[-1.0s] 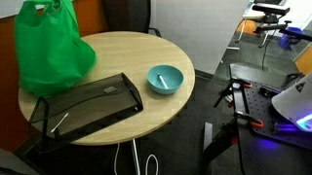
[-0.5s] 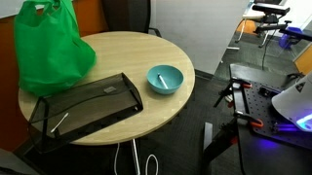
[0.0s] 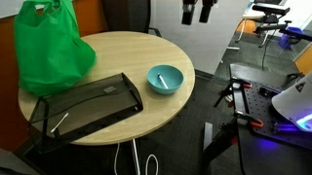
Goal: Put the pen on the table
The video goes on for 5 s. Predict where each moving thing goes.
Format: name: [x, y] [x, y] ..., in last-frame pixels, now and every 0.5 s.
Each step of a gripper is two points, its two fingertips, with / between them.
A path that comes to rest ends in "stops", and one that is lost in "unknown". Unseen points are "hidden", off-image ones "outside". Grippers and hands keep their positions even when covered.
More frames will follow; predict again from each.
white pen with dark cap: [163, 81] [163, 81] [163, 81] [163, 81] [162, 81] [160, 82] [162, 72] [166, 56] [169, 49] [164, 49] [160, 56]
gripper: [201, 23]/[187, 24] [185, 56]/[167, 63] [180, 67]/[163, 73] [179, 75]/[162, 80] [171, 83]/[156, 87] [162, 86]/[156, 88] [159, 83]/[157, 84] [165, 61]/[162, 61] [170, 54]/[168, 53] [164, 52]/[162, 51] [163, 53]/[157, 50]

